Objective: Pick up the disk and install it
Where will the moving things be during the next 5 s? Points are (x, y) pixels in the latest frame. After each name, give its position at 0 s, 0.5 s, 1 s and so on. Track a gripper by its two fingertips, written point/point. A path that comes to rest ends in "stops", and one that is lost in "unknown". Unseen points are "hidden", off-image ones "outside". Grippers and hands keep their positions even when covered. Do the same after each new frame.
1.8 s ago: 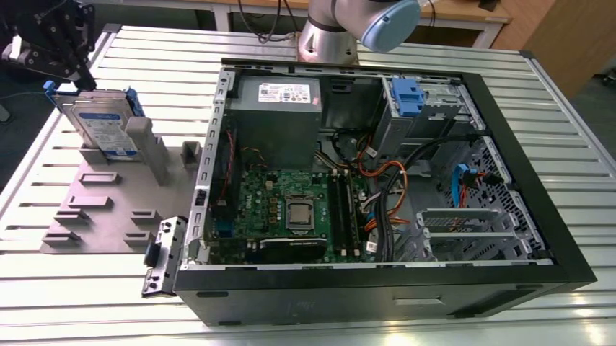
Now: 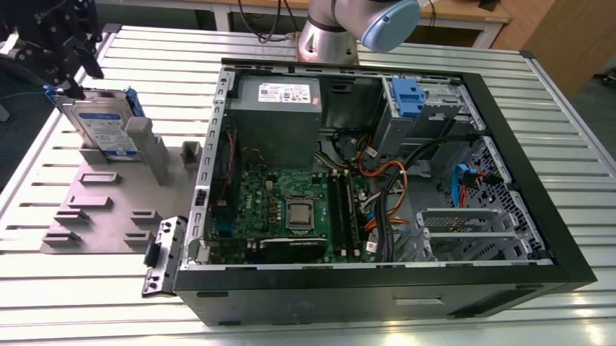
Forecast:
black robot gripper: (79, 99)/(99, 78) (80, 102)/(100, 79) (81, 104)/(101, 80) (81, 107)/(102, 81) (84, 110)/(103, 84) (86, 114)/(105, 89) (88, 116)/(107, 91) (90, 117)/(109, 93) (90, 116)/(108, 94) (92, 115)/(106, 97) (93, 113)/(104, 99)

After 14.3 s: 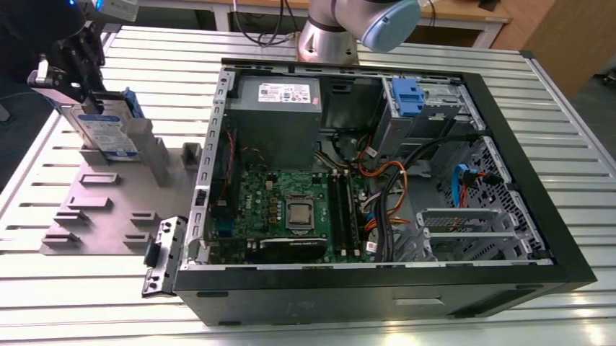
hard disk in blue caddy: (101, 124) (101, 124) (101, 123) (100, 123) (100, 122) (99, 120) (98, 116) (97, 112) (95, 109) (93, 104) (90, 101)
black robot gripper: (96, 114)/(104, 102) (96, 114)/(104, 101) (95, 114)/(103, 101) (95, 113)/(103, 101) (94, 113)/(102, 100) (93, 110)/(100, 97) (90, 105)/(97, 92) (87, 100)/(95, 87) (84, 95)/(92, 83) (80, 89)/(88, 77) (78, 86)/(86, 74)

